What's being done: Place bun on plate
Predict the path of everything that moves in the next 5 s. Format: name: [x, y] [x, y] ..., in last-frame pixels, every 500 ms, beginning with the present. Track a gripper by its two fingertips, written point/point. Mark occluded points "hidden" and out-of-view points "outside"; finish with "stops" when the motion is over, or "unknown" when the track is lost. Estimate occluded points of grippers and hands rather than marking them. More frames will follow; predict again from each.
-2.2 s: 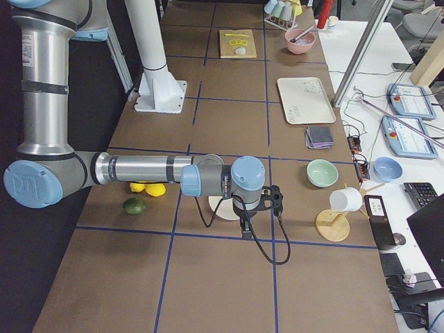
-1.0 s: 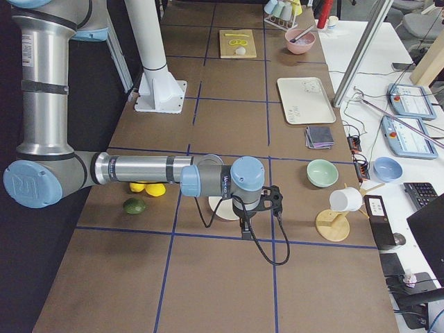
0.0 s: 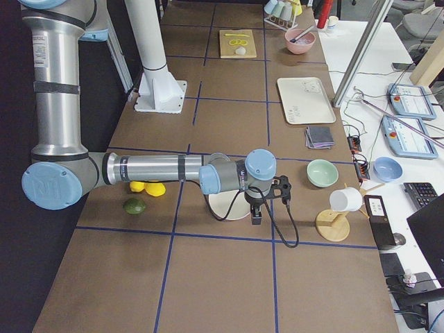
round cream plate: [230, 202] [230, 202] [231, 202] [231, 200] [232, 199] [238, 179] [244, 156] [251, 132] [251, 115] [248, 100] [246, 94]
right gripper: [256, 224]/[255, 216] [246, 227]/[245, 219] [238, 229]/[237, 221] [235, 227]/[235, 220] [233, 226]/[233, 219] [237, 204]/[237, 198] [244, 178]/[244, 172] [250, 151]/[250, 147] [247, 131]/[247, 127] [242, 114]/[242, 110] [240, 106]/[240, 102]

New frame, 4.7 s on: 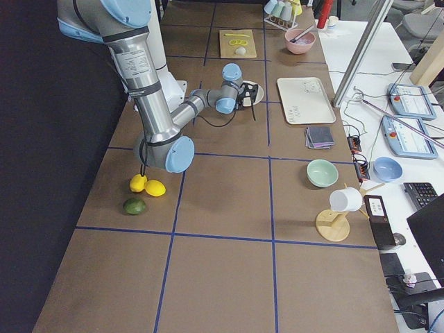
left gripper: outside outside outside outside [249, 11]/[249, 8] [245, 26]/[245, 22] [241, 41]/[241, 37] [240, 50]/[240, 46] stops
right gripper: [239, 105]/[239, 102] [240, 107]/[240, 103] [240, 109]/[240, 103] [244, 110]/[244, 104] [251, 112]/[251, 106] [256, 131]/[256, 126] [262, 151]/[261, 146] [263, 167]/[262, 161] [261, 173]/[261, 167] stops

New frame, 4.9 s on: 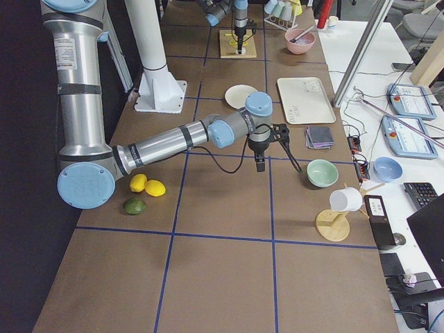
small white bun: [240, 51] [240, 51] [241, 51] [243, 52] [243, 61] [242, 76] [241, 90] [240, 94] stops
left gripper: [239, 53]/[240, 49] [239, 53]/[240, 49] [241, 54]/[241, 50] [242, 55]/[243, 50] [242, 64]/[243, 60] [242, 78]/[242, 74] [241, 92]/[241, 88] [240, 96]/[241, 92] [241, 98]/[241, 93] [243, 95]/[243, 90] [246, 86]/[246, 82]
right gripper: [261, 171]/[260, 165] [262, 171]/[261, 165] [261, 174]/[261, 167] [260, 176]/[260, 170] [259, 190]/[258, 183] [256, 209]/[256, 202] [254, 228]/[253, 220] [254, 230]/[253, 223] stops

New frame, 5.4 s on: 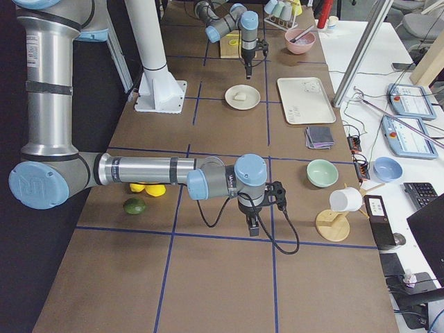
left gripper: [248, 79]/[248, 74] [254, 48]/[255, 44] outside outside outside outside outside outside outside outside outside
right gripper: [254, 236]/[253, 228] [247, 242]/[246, 234] [244, 244]/[243, 236] [242, 246]/[241, 237] [241, 246]/[240, 238] [241, 247]/[240, 239] [241, 248]/[240, 239] [241, 248]/[241, 239] stops

